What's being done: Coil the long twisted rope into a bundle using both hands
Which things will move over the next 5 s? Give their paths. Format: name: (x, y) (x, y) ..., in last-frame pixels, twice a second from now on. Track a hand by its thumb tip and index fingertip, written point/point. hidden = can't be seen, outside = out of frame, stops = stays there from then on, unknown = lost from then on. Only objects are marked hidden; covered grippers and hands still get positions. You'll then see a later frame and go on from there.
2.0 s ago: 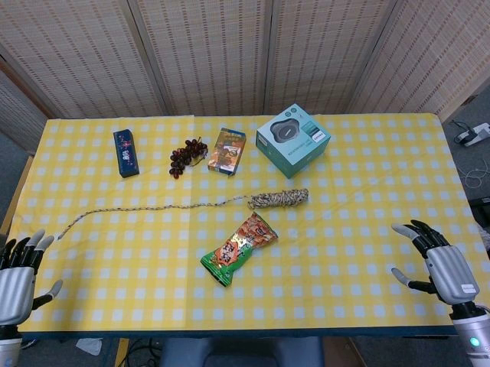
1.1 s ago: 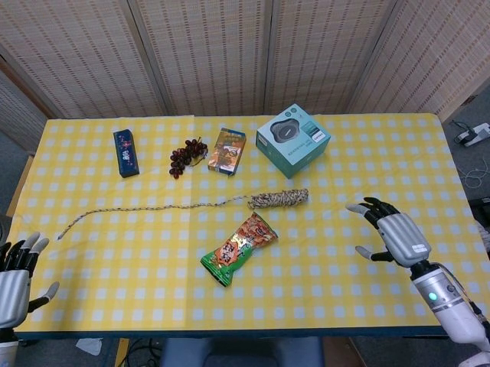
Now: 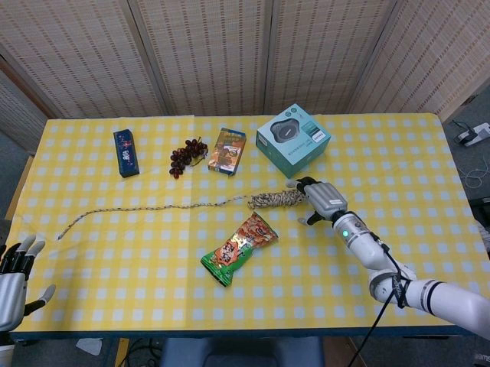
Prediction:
twisted beige and black rope: (228, 203) (228, 203) (228, 203) (227, 206) (227, 206) (227, 206) (227, 206) (229, 205) (234, 201) (244, 201) (243, 203)
left robot hand: (54, 286)/(44, 242) (54, 286)/(44, 242) (52, 287)/(42, 243) (55, 287)/(45, 243) (53, 287)/(43, 244) (56, 286)/(46, 243) (57, 288)/(47, 245) (56, 284)/(46, 240) (54, 271)/(46, 228) (80, 238)/(80, 206) (108, 221)/(109, 199)
right robot hand: (299, 219)/(286, 184) (293, 216)/(283, 184) (286, 216)/(277, 187) (292, 219)/(282, 190) (286, 219)/(277, 196) (286, 219)/(276, 197) (284, 218)/(274, 199) (285, 216)/(277, 198) (291, 212)/(286, 194) (300, 212)/(296, 195) (296, 213)/(291, 196)

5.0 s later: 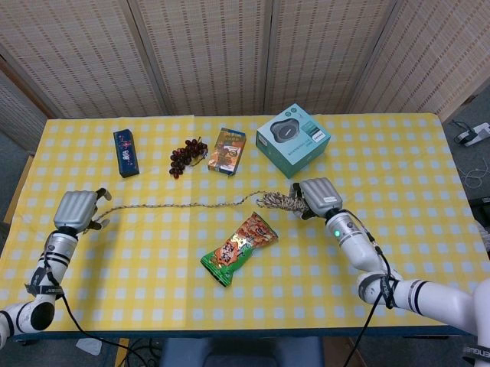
twisted beige and black rope: (243, 203) (242, 203) (242, 203) (242, 203) (244, 203) (244, 203) (243, 202) (238, 197) (225, 195) (210, 197) (198, 201)
left robot hand: (108, 221)/(109, 199) (110, 219)/(113, 200) (114, 218)/(118, 202) (119, 216)/(122, 205) (122, 214)/(124, 207) (123, 214)/(125, 207) (121, 213)/(122, 206) (114, 205)/(115, 198) (119, 193)/(117, 186) (153, 193)/(152, 186) (185, 177)/(183, 170)
right robot hand: (296, 213)/(291, 196) (294, 213)/(290, 196) (294, 213)/(289, 197) (294, 213)/(289, 197) (294, 213)/(289, 198) (295, 214)/(290, 199) (293, 213)/(289, 196) (286, 209)/(282, 191) (264, 205)/(260, 186) (237, 205)/(232, 187) (216, 211)/(210, 192)

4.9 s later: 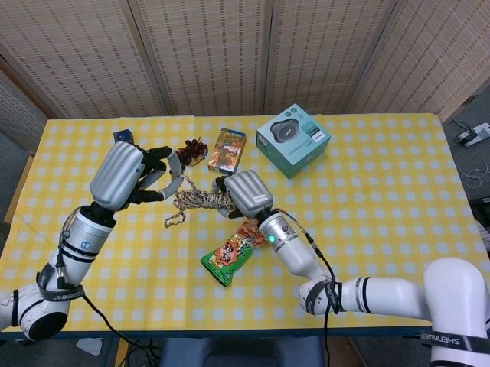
twisted beige and black rope: (200, 201) (191, 204) (185, 209) (188, 201) (194, 194) (209, 178) (213, 170) (212, 174) (207, 183) (198, 199) (188, 210)
left robot hand: (181, 180)/(179, 173) (197, 165)/(195, 157) (191, 144)/(189, 138) (161, 146)/(159, 141) (136, 161)/(134, 155) (122, 172)/(119, 166) (126, 173)/(125, 168) (154, 187)/(152, 181) (180, 194)/(178, 188) (203, 187)/(201, 180) (202, 177)/(201, 171)
right robot hand: (219, 209)/(214, 190) (205, 216)/(199, 197) (195, 226)/(188, 205) (201, 217)/(198, 195) (213, 212)/(208, 187) (224, 196)/(224, 167) (230, 186)/(233, 159) (225, 188)/(227, 162) (218, 195)/(217, 171) (205, 209)/(202, 185) (198, 222)/(194, 198)

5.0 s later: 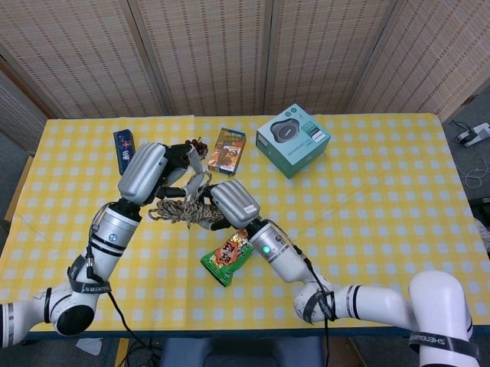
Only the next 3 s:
twisted beige and black rope: (188, 210) (193, 213) (200, 207) (206, 201) (219, 195) (243, 199) (258, 205)
left robot hand: (202, 177)/(201, 171) (185, 171)/(184, 164) (173, 178)/(170, 172) (160, 187)/(158, 181) (140, 198)/(139, 190) (112, 201)/(113, 182) (82, 211)/(80, 184)
right robot hand: (198, 222)/(194, 198) (206, 226)/(198, 202) (210, 221)/(204, 195) (215, 216)/(211, 187) (228, 208)/(224, 181) (252, 211)/(247, 186) (267, 215)/(262, 193)

